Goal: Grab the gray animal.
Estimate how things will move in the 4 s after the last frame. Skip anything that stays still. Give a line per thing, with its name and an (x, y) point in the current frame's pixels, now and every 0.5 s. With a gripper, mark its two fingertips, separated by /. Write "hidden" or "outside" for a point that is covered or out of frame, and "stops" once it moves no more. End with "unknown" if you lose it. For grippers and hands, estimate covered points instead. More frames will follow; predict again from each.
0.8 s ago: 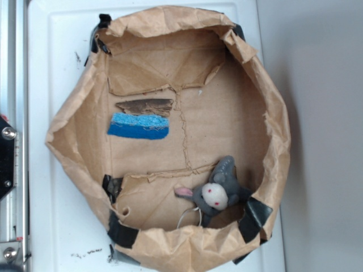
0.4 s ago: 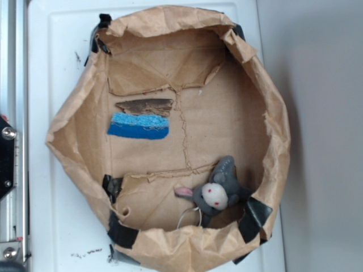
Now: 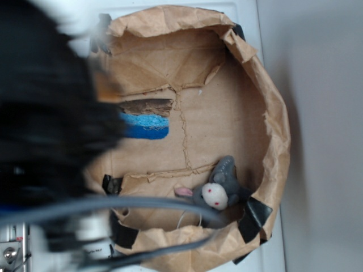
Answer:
gray plush animal: (218, 191) (218, 191) (218, 191) (218, 191) (218, 191) (218, 191) hidden hidden (202, 129)
black robot gripper: (111, 94)/(105, 142) (138, 95)/(134, 146) (165, 96)/(164, 151) (178, 112)/(178, 165) (173, 146)/(173, 198) (201, 152)/(201, 201) (213, 164)/(210, 200) (220, 165)/(216, 191) (210, 125)/(207, 148)

